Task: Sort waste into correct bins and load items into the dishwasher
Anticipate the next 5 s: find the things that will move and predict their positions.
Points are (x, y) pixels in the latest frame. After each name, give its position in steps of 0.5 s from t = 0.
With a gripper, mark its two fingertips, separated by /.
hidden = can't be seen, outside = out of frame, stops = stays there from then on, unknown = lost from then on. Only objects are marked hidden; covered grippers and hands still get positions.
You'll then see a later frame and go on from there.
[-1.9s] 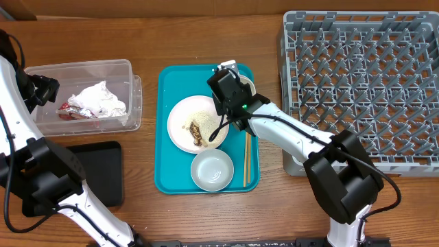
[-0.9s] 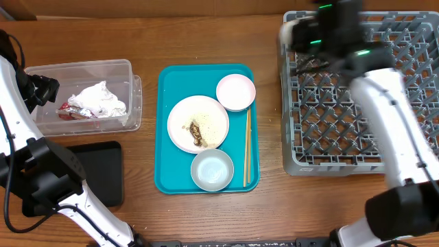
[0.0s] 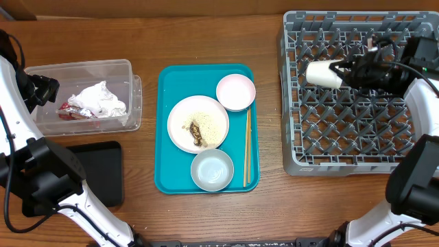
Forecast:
white cup: (324, 74) (325, 76) (327, 78) (332, 80) (339, 81) (343, 91) (343, 92) (344, 94) (345, 95) stops
robot's right gripper: (330, 67)/(330, 67) (333, 74)/(333, 74) (335, 76)/(335, 77) (342, 77)/(342, 78) (354, 82)/(355, 84) (377, 90)/(381, 95) (351, 68)/(351, 68) (339, 79)/(339, 79) (360, 85)/(360, 85) (327, 78)/(332, 80) (235, 66)/(260, 65)

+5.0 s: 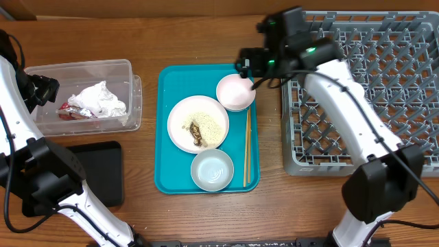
pink bowl: (236, 93) (236, 93) (236, 93) (236, 93) (235, 85) (339, 42) (374, 52) (381, 72) (387, 84) (390, 96) (390, 105)
robot's right gripper: (235, 66)/(260, 65) (210, 80)/(231, 81) (209, 86)/(225, 87) (216, 91)/(225, 92) (220, 82)/(220, 82) (317, 13)/(318, 13) (392, 38)/(392, 38) (386, 62)/(386, 62) (400, 70)/(399, 78) outside (391, 58)/(395, 65)

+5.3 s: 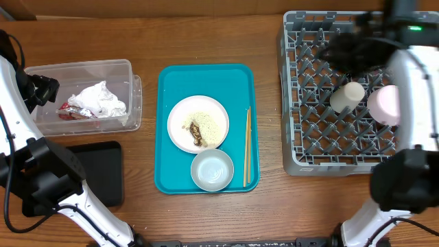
robot's right gripper: (311, 57)/(326, 66) (227, 76)/(261, 77) (191, 99)/(223, 94) (199, 103)/(232, 105) (185, 116)/(217, 120) (173, 153)/(206, 148) (174, 143)/(210, 135) (184, 161)/(217, 152) (191, 170)/(224, 160) (189, 174)/(215, 164) (187, 192)/(209, 179)

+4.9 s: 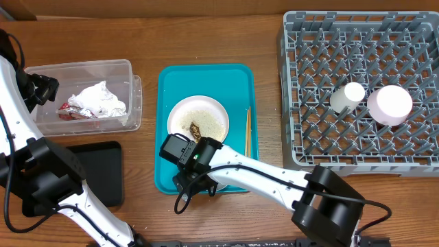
grey bowl: (212, 169) (212, 169) (213, 169) (213, 169) (242, 144) (321, 79) (399, 14) (365, 26) (358, 35) (363, 46) (363, 56)
robot's right gripper: (186, 193)/(210, 179) (193, 187)/(209, 174) (198, 188)/(206, 181) (198, 183)/(198, 183) (192, 161)/(192, 161) (286, 44)/(286, 44) outside (363, 15)/(363, 15) (368, 34)/(368, 34) (392, 49)/(393, 53) (405, 29)/(408, 33)

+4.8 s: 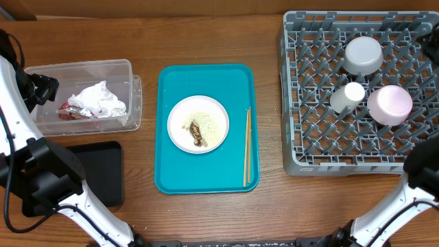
robot's left gripper: (33, 133)/(53, 102) (33, 133)/(53, 102) (33, 133)/(53, 102) (33, 133)/(53, 102) (33, 133)/(53, 102) (33, 133)/(53, 102) (33, 132)/(52, 101) (62, 124)/(77, 90) (103, 98)/(126, 70) (157, 82)/(195, 71) (211, 95)/(238, 95)
robot's right gripper: (418, 39)/(422, 47) (369, 38)/(369, 38) (262, 48)/(290, 52) (214, 85)/(243, 81) (218, 89)/(248, 87) (299, 27)/(340, 32) (389, 40)/(427, 60) (399, 41)/(437, 63) stops

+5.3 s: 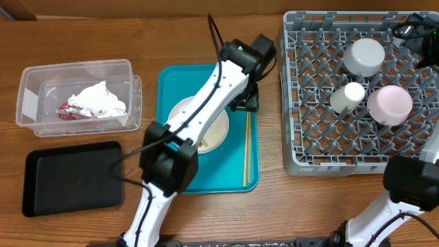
pale pink plate with food scraps: (198, 124) (198, 124) (198, 124) (198, 124) (198, 124) (196, 124) (192, 123) (185, 126) (173, 108) (138, 95) (114, 97)
robot's left gripper: (221, 108)/(245, 109) (220, 116)/(238, 117) (220, 116)/(236, 116) (219, 119)/(234, 119) (220, 119)/(233, 119) (221, 120)/(228, 121) (221, 124)/(221, 124) (215, 128)/(215, 128) (215, 113)/(215, 113) (166, 87)/(167, 87) (135, 91)/(135, 91)

